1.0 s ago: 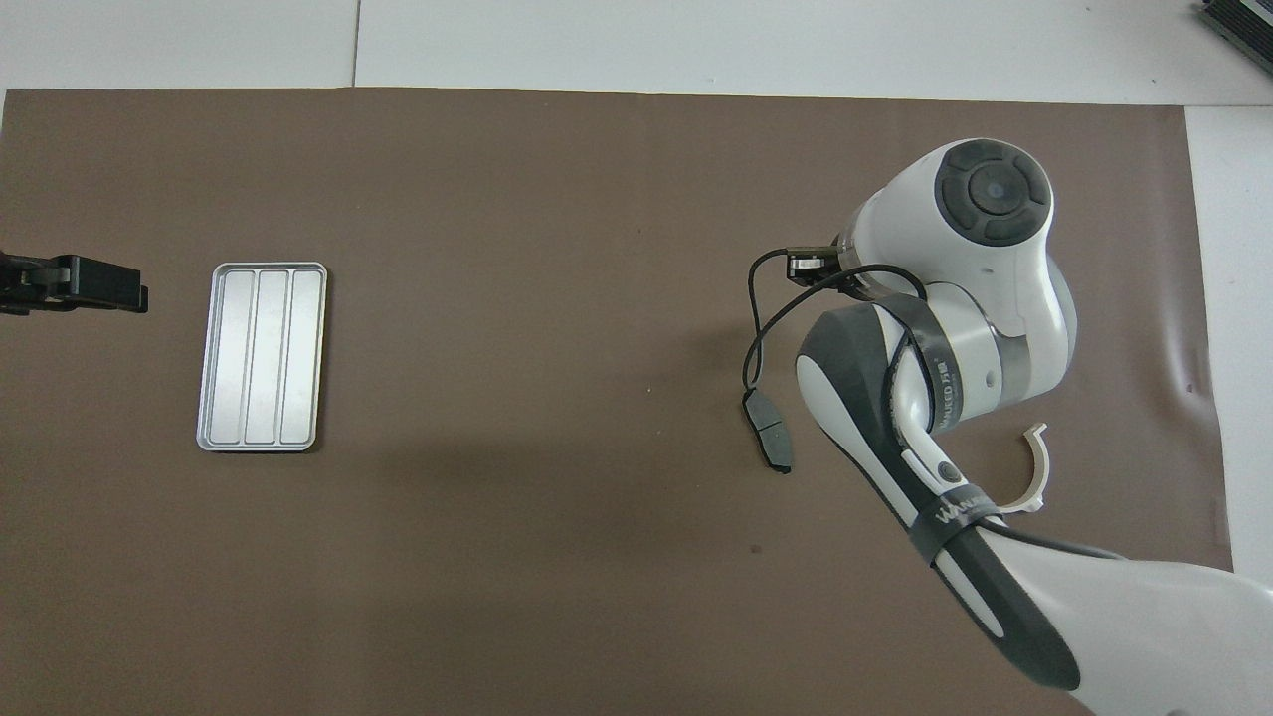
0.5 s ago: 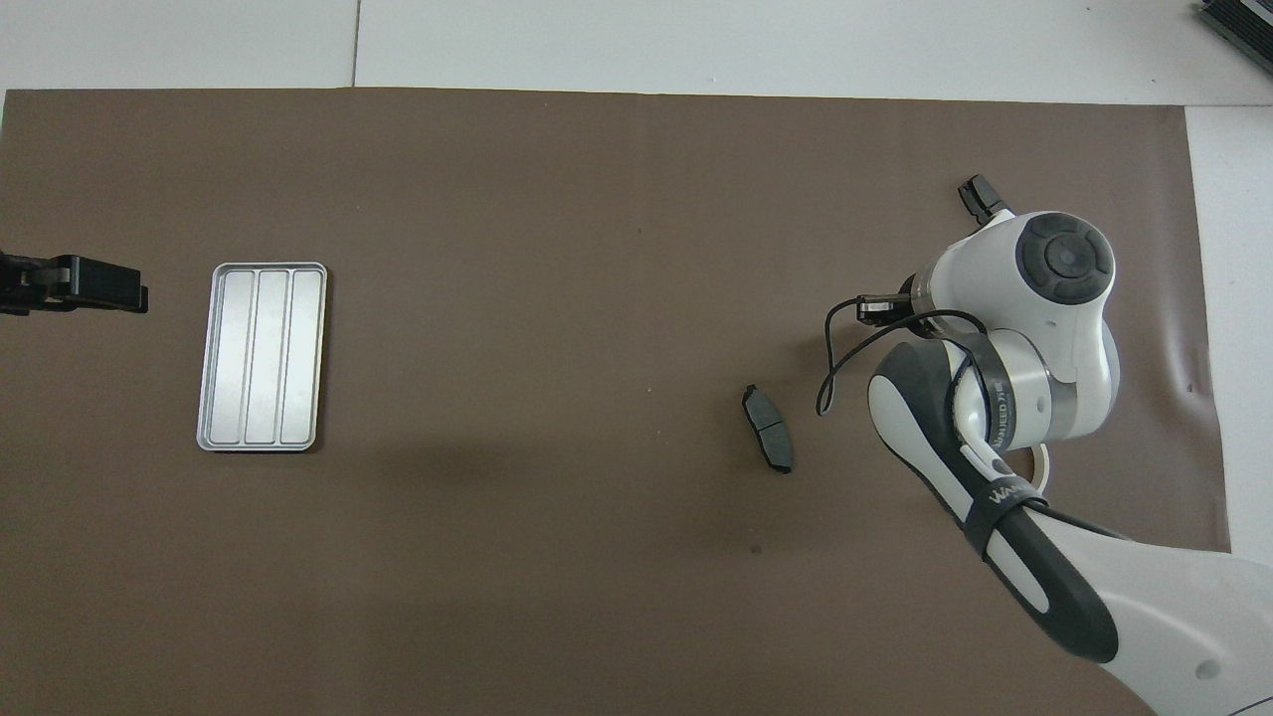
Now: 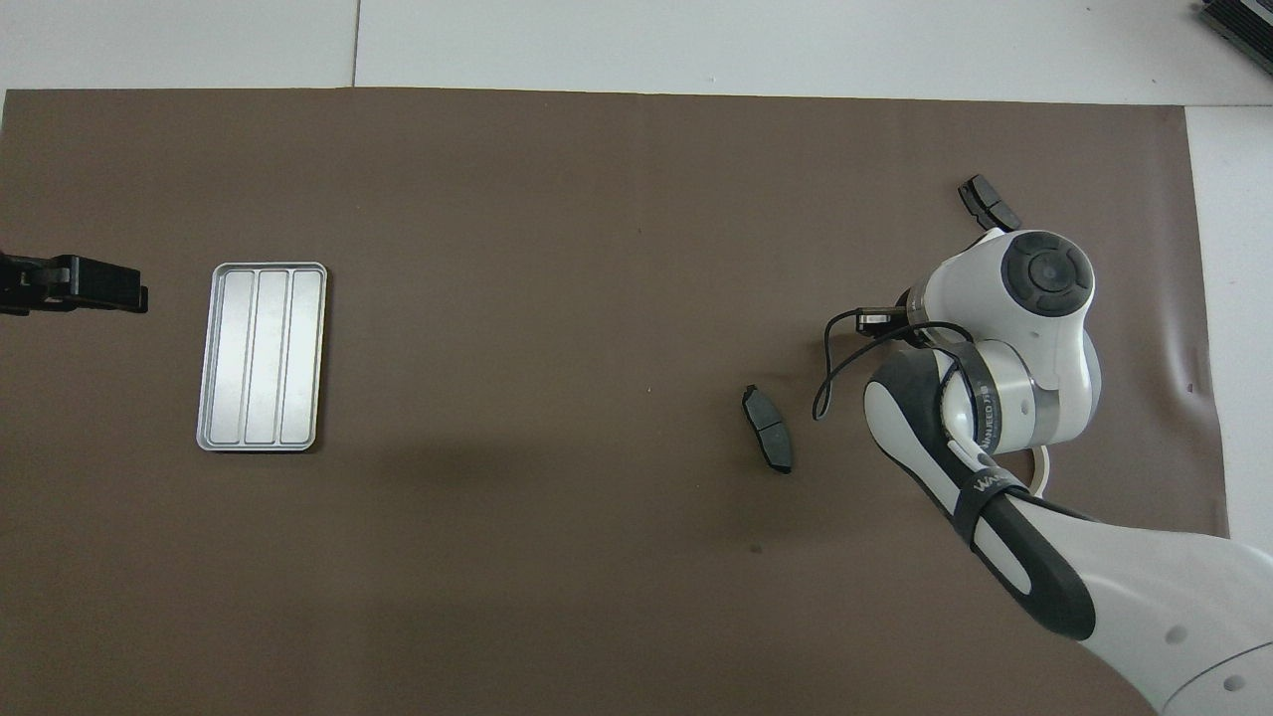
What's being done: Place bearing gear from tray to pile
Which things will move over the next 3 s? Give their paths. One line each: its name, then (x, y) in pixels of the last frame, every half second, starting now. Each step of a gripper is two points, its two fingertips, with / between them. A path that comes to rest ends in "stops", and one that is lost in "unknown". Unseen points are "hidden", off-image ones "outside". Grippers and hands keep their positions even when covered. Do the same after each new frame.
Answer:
robot's right gripper: (898, 329)/(880, 328) (912, 327)/(865, 325) (987, 298)/(909, 293) (1127, 310)/(1035, 294) (1243, 342)/(1134, 321) (1254, 353)/(1140, 337) (1242, 353)/(1128, 338)

